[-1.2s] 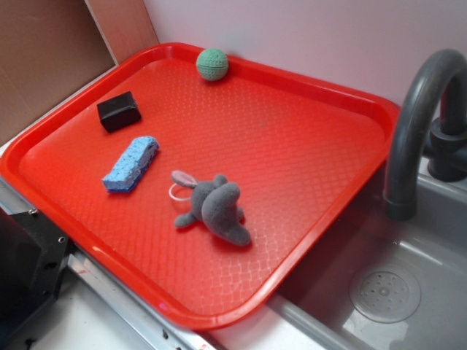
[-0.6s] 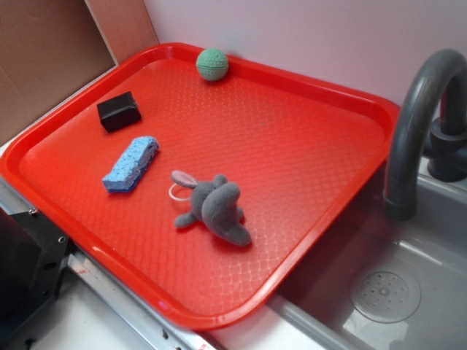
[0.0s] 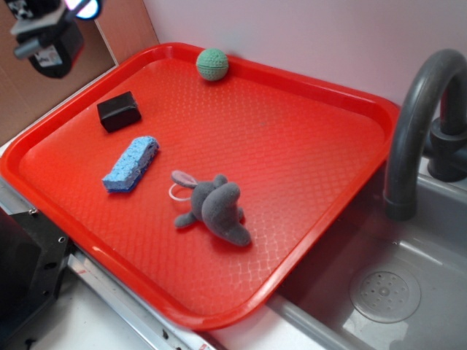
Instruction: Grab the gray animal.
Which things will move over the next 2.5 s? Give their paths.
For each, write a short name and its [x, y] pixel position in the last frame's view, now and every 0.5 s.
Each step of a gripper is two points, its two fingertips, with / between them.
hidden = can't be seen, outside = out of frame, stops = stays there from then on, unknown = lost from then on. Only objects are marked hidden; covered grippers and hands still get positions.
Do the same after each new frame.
gray plush bunny: [214, 208] [214, 208] [214, 208] [211, 205] [205, 201] [204, 188]
robot's right gripper: [101, 23]/[82, 63] [192, 64]/[150, 110] [233, 125]/[184, 166] [250, 188]/[203, 228] [241, 203]/[200, 236] [232, 196]/[206, 217]

